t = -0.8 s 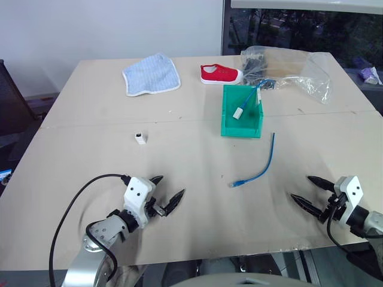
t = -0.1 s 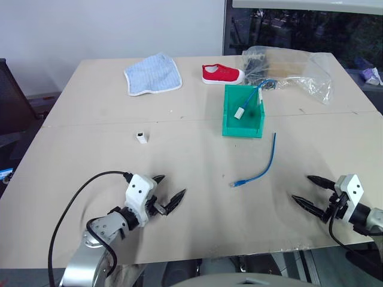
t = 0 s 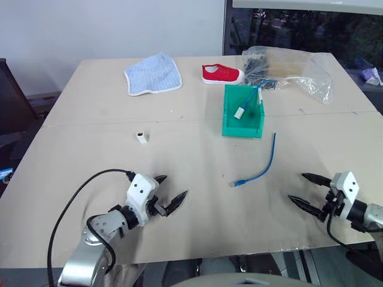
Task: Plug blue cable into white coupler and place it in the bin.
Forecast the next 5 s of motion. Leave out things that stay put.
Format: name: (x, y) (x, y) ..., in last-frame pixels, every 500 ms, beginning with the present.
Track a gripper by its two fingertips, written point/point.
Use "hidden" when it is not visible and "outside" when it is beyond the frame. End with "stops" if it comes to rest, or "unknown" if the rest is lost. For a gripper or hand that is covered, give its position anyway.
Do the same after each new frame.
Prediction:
blue network cable: (263, 169) (262, 169) (262, 170) (258, 164) (256, 160) (254, 158) (271, 143) (274, 138) (278, 134) (289, 132) (294, 133)
left gripper: (168, 176)/(188, 191) (181, 172)/(194, 195) (195, 169)/(200, 199) (205, 161)/(208, 188) (216, 154)/(217, 178) (221, 157)/(222, 166) (238, 152)/(238, 154) (241, 148)/(241, 150) (231, 149)/(234, 160) (203, 140)/(214, 152) (171, 136)/(180, 140)
right gripper: (301, 174)/(287, 196) (269, 174)/(262, 186) (237, 173)/(236, 177) (245, 166)/(240, 178) (258, 162)/(249, 183) (266, 163)/(254, 186) (255, 156)/(246, 170) (247, 147)/(244, 152) (251, 142)/(248, 145) (261, 138)/(258, 141) (264, 139)/(261, 142)

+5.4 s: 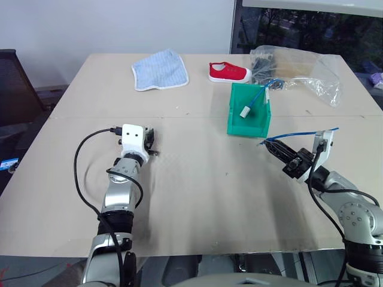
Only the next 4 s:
blue network cable: (298, 134) (295, 129) (291, 126) (282, 133) (277, 137) (270, 134) (260, 115) (250, 96) (241, 81)
white coupler: hidden hidden (242, 171) (242, 170) (242, 171) (238, 171) (237, 153) (236, 135) (235, 121)
left gripper: (144, 132)/(152, 132) (196, 151)/(200, 155) (247, 170)/(247, 178) (247, 169)/(247, 178) (246, 169)/(246, 179) (242, 169)/(243, 179) (228, 144)/(235, 156) (214, 120)/(228, 133) (202, 100)/(221, 113)
right gripper: (267, 139)/(264, 142) (260, 143)/(258, 147) (252, 150)/(250, 155) (248, 160)/(246, 166) (246, 164)/(245, 170) (241, 164)/(241, 170) (246, 134)/(241, 141) (250, 104)/(242, 112) (262, 74)/(245, 87)

